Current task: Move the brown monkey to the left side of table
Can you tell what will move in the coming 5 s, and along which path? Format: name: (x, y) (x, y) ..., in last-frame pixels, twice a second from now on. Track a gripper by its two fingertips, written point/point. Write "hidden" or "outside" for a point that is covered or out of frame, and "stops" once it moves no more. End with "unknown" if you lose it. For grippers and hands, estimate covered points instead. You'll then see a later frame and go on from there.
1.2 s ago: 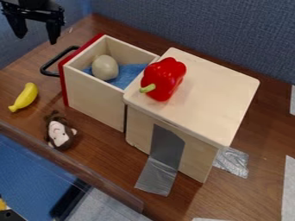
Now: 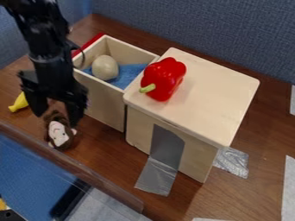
brown plush monkey: (59, 131) (56, 131) (54, 130) (55, 129) (55, 129) (54, 130) (51, 130) (42, 121) (25, 67) (23, 46) (20, 51)
black robot gripper: (39, 116)/(73, 127) (43, 133)/(71, 140) (40, 118)/(56, 123) (36, 96)/(51, 102) (30, 91)/(55, 99) (36, 116)/(64, 125) (41, 129)/(65, 138) (40, 119)/(52, 125) (25, 63)/(36, 69) (22, 42)/(33, 48) (18, 48)/(30, 54)

